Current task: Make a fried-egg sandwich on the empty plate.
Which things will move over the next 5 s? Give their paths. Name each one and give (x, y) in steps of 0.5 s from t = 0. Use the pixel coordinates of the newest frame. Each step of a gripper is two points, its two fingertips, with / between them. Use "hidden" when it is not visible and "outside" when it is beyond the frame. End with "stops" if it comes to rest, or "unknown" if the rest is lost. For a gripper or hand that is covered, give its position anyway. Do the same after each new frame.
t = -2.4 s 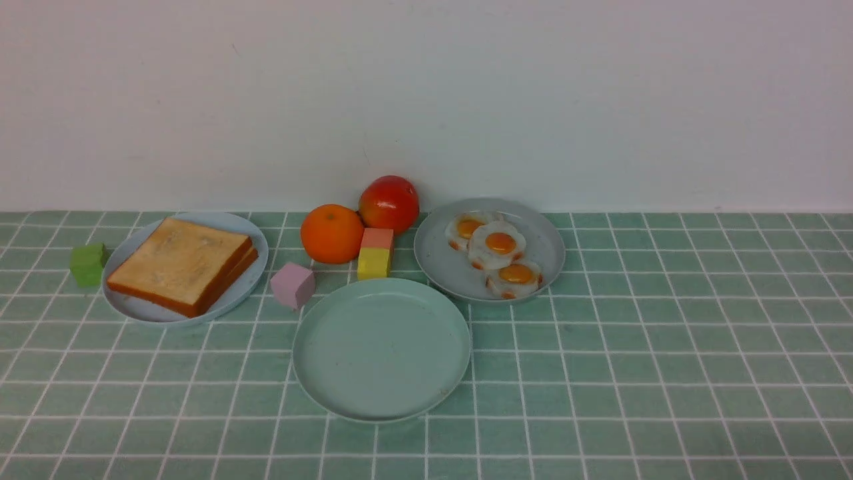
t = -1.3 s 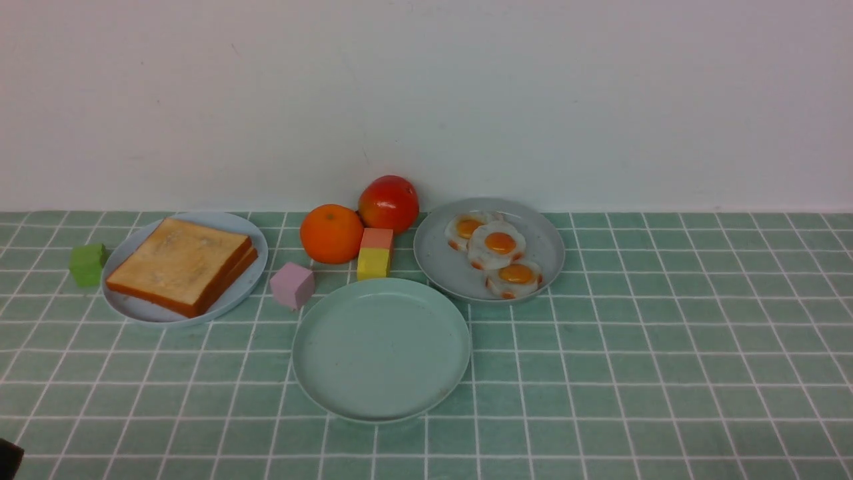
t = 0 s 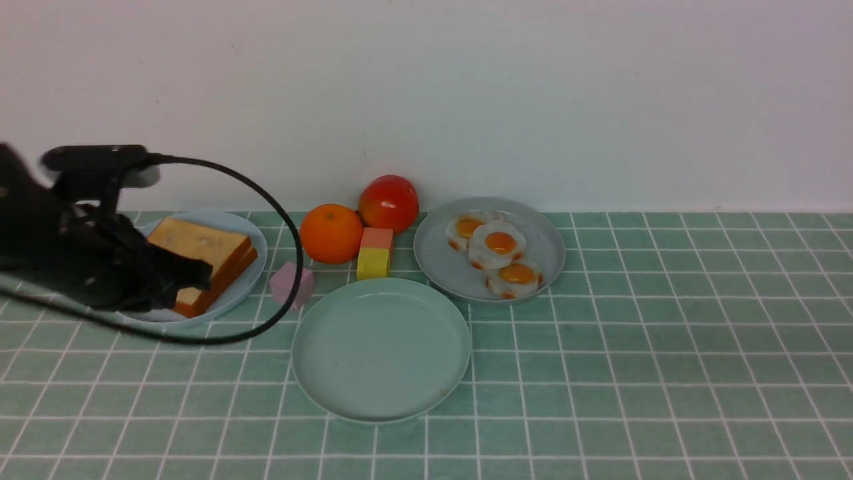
toast slice: (180, 261) (178, 260) (173, 258) (165, 253) (310, 298) (383, 337) (385, 355) stops
robot's left gripper: (170, 296)/(170, 296) (179, 262)/(214, 272) (196, 279)/(216, 287) (184, 252)/(189, 254) (342, 306)/(347, 310) (393, 355)/(397, 360) (370, 280)/(412, 308) (141, 321)/(141, 321) (97, 426)/(97, 426) stops
robot's right gripper: outside outside (848, 405)/(850, 404) (849, 432)/(852, 430) (849, 433)/(852, 430) (852, 461)/outside (806, 445)/(837, 419) (625, 286)/(627, 285) (504, 251)/(516, 238) (466, 262)/(494, 230) (474, 261)/(502, 228)

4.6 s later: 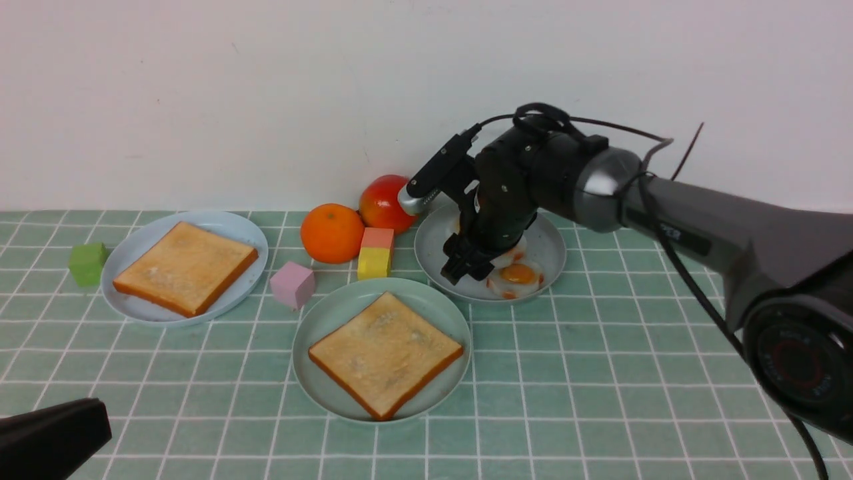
fried egg: (497, 245) (497, 245) (497, 245) (500, 243) (504, 207) (481, 215) (441, 268) (410, 308) (413, 304) (410, 317) (408, 326)
robot's right gripper: (467, 264)/(495, 231) (474, 260)/(502, 228) (472, 266)/(500, 234) (488, 258)/(497, 247) (493, 183)/(497, 178) (414, 297)/(419, 292) (401, 306)/(405, 300) (402, 305)/(406, 300) (407, 289)/(412, 284) (406, 309)/(411, 304) (404, 318)/(409, 313)

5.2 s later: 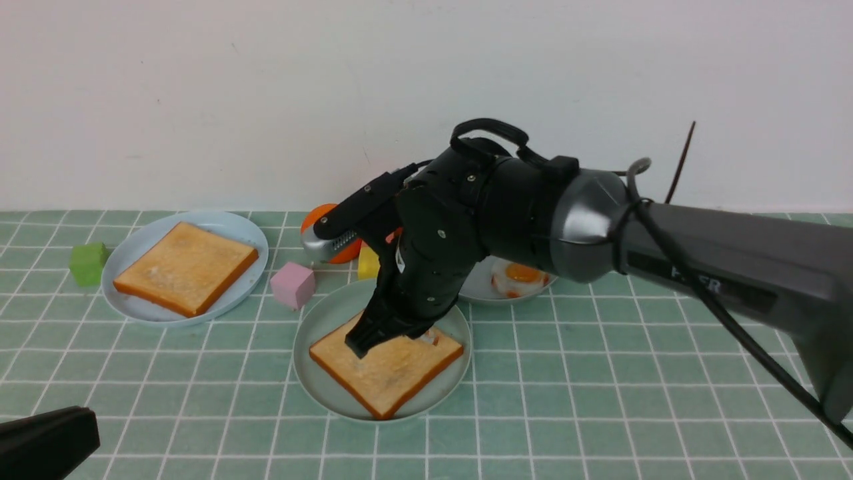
toast slice: (185, 269) (185, 269) (185, 269) (185, 269) (186, 269) (188, 265) (186, 265) (185, 265) (183, 263) (251, 280) (369, 321)
fried egg: (407, 329) (399, 343) stops
robot's left gripper: (83, 425)/(88, 427) (88, 433)/(94, 435) (235, 415)/(236, 415) (211, 268)/(211, 268) (193, 248)/(225, 256) (199, 255)/(236, 267) (189, 237)/(226, 251) (212, 269)/(240, 291) (219, 276)/(228, 283) (240, 225)/(245, 228) (408, 342)/(412, 346)
robot's right gripper: (397, 325)/(405, 318) (363, 325)/(405, 295) (576, 247)/(577, 247) (760, 341)/(761, 340) (807, 352)/(808, 351) (797, 365)/(800, 362) (797, 366)/(800, 362) (794, 369)/(799, 364) (787, 390)/(793, 384) (833, 397)/(839, 389) outside

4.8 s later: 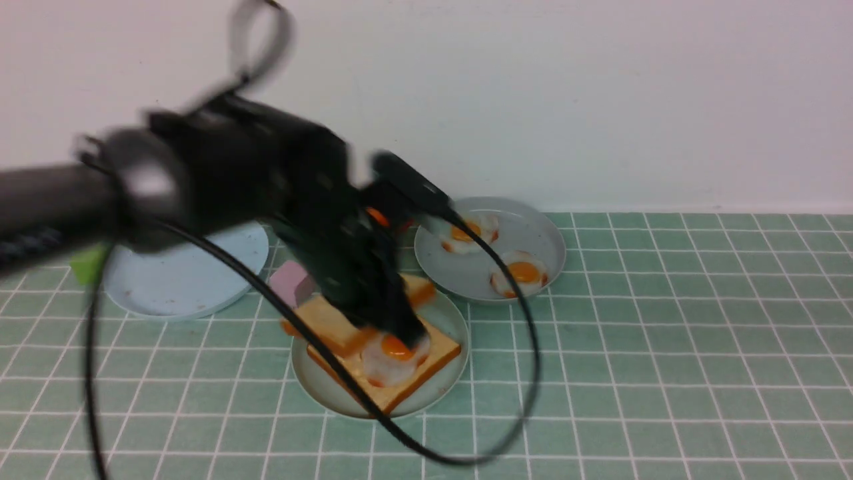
toast slice: (359, 309) (384, 339) stops
robot's left gripper: (380, 313)/(384, 317) (413, 353)/(417, 357) (405, 350)/(429, 375) (375, 243)/(375, 243) (146, 396)/(146, 396) (137, 474)/(137, 474) outside outside outside outside (114, 456)/(115, 457)

